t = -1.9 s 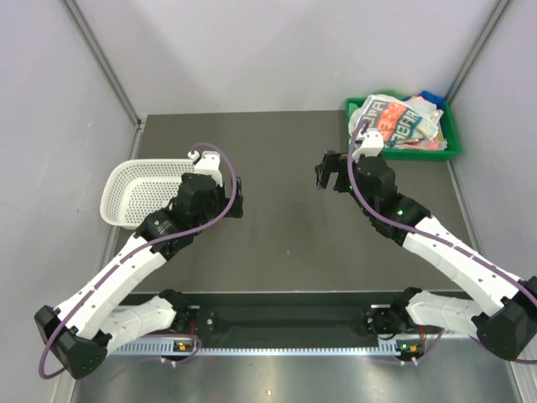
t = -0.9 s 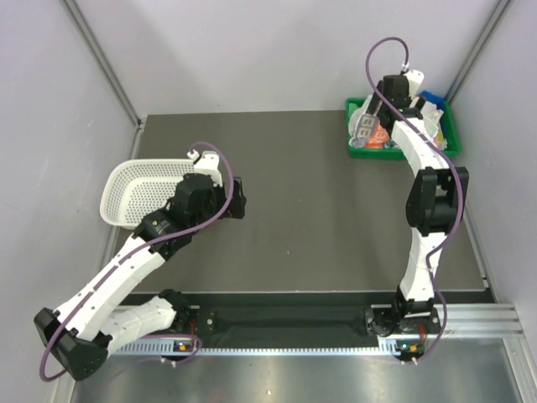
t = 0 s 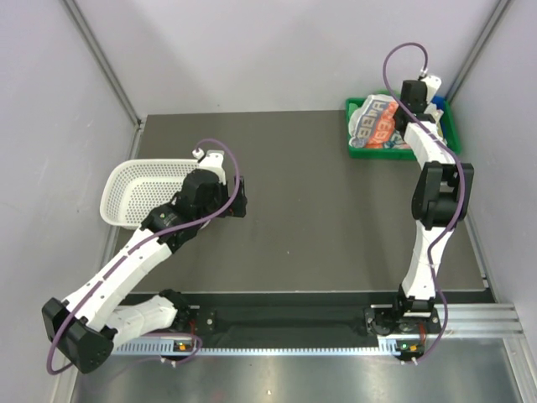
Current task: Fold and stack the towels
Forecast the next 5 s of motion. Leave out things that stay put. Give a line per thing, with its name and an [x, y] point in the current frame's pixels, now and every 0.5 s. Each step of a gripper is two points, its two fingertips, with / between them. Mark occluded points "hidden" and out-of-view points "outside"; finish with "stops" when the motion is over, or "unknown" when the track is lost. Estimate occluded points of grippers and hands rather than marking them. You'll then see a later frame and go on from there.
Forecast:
striped rabbit-print towel: [392, 123] [390, 123] [376, 130] [359, 193] [355, 200] [353, 200] [346, 204] [333, 210] [323, 215] stops
robot's left gripper: [215, 198]/[245, 200] [220, 200]/[249, 203] [233, 201]/[261, 200] [247, 209]/[273, 204] [276, 205]/[301, 204] [310, 196]/[330, 200] [311, 199]/[311, 199] [287, 213]/[287, 213] [276, 222]/[277, 222] [277, 222]/[278, 221] [276, 217]/[282, 217]
robot's right gripper: [405, 116]/[408, 117] [404, 126]/[404, 126] [357, 139]/[358, 139] [303, 209]/[318, 208] [342, 175]/[358, 179] [363, 195]/[374, 199] [343, 210]/[352, 213] [309, 235]/[321, 237] [291, 265]/[305, 269] [295, 278]/[301, 279] [305, 270]/[305, 270]

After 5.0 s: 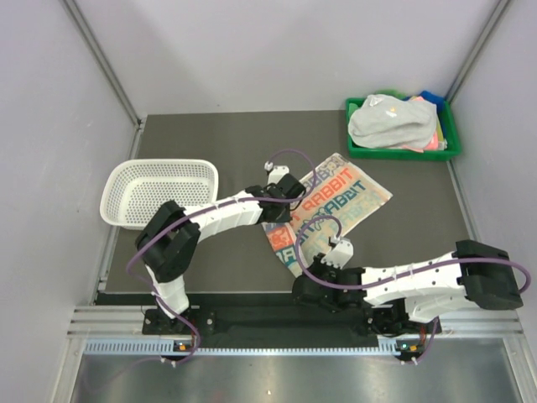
striped rabbit-print towel: [324, 214] [324, 212] [326, 202] [311, 205] [302, 202] [302, 212] [300, 216] [298, 199] [297, 189] [297, 188] [297, 181]
robot's left gripper: [276, 216]/[283, 216] [281, 214]/[281, 214] [270, 199]/[270, 199] [266, 187]/[266, 187] [255, 159]/[255, 159] [250, 168]/[250, 168] [262, 160]/[262, 160] [256, 139]/[256, 139] [260, 127]/[260, 127] [264, 126]/[264, 126] [268, 124]/[268, 124]
robot's right gripper: [305, 270]/[306, 270] [308, 269]/[309, 269] [316, 234]/[317, 234] [342, 189]/[342, 189] [362, 154]/[362, 154] [354, 160]/[354, 160] [341, 143]/[342, 142] [329, 124]/[329, 124] [320, 115]/[320, 115] [318, 116]/[318, 116] [318, 106]/[318, 106]

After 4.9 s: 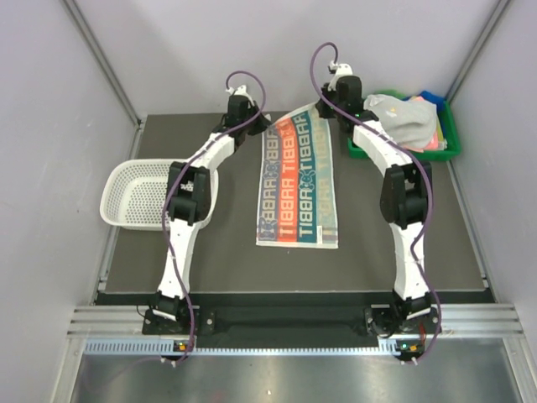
striped rabbit-print towel: [297, 180] [297, 193] [297, 200] [297, 204] stops
robot's left gripper: [268, 123]/[268, 123] [269, 154]/[269, 154] [272, 172]/[272, 172] [269, 192]/[270, 192] [259, 200]/[268, 196] [253, 208]/[263, 203] [254, 212]/[261, 208] [258, 211]/[258, 210] [260, 208]/[260, 208] [261, 207]/[261, 206] [263, 203]/[264, 202]
robot's right gripper: [318, 106]/[318, 106] [324, 145]/[324, 145] [332, 167]/[332, 167] [331, 190]/[332, 190] [330, 198]/[339, 198] [325, 206]/[334, 206] [330, 210]/[338, 211] [332, 210]/[340, 211] [330, 213]/[338, 214] [331, 211]/[337, 212] [327, 206]/[336, 207]

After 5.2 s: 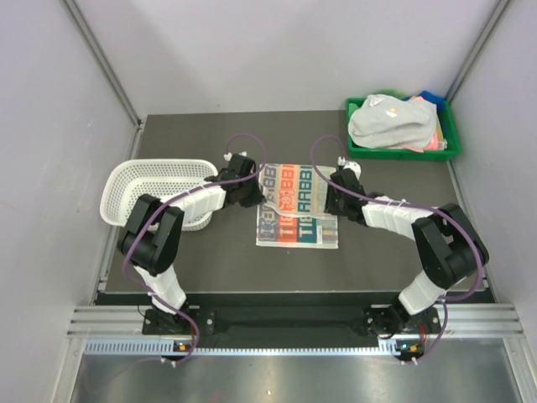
robot's left gripper: [264, 201]/[265, 201] [264, 203]/[265, 202] [264, 203]/[265, 202] [264, 204]/[265, 204] [264, 204]/[265, 204] [264, 206]/[264, 205] [264, 206]/[265, 205] [264, 206]/[265, 205] [264, 206]/[264, 206] [264, 207]/[265, 207] [262, 213]/[263, 212]
robot's right gripper: [327, 206]/[336, 207] [328, 209]/[335, 210] [329, 212]/[335, 212] [332, 212]/[334, 212] [331, 213]/[336, 213] [332, 213]/[336, 214] [334, 214]/[334, 214] [335, 211]/[335, 211] [335, 208]/[335, 208] [338, 208]/[338, 208] [342, 214]/[342, 214]

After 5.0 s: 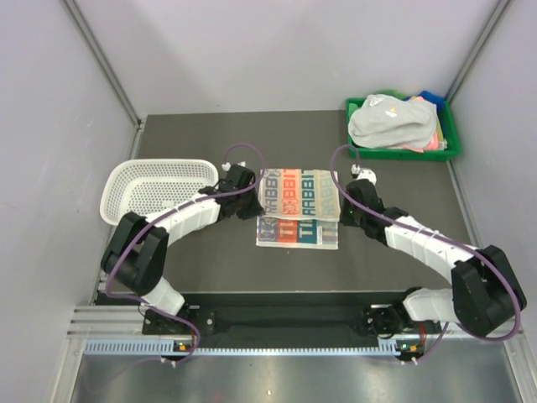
robot's left gripper: [262, 213]/[263, 213] [259, 218]/[260, 217] [258, 220]/[259, 219] [257, 231]/[257, 230] [257, 234]/[258, 234] [257, 227]/[258, 227] [256, 243]/[257, 243] stops
robot's right gripper: [342, 214]/[342, 214] [339, 223]/[339, 223] [339, 224]/[339, 224] [338, 234]/[338, 234] [339, 236]/[339, 236] [341, 229]/[341, 229] [344, 242]/[344, 242] [336, 241]/[341, 241] [332, 241]/[337, 241] [333, 237]/[333, 237] [334, 235]/[335, 235]

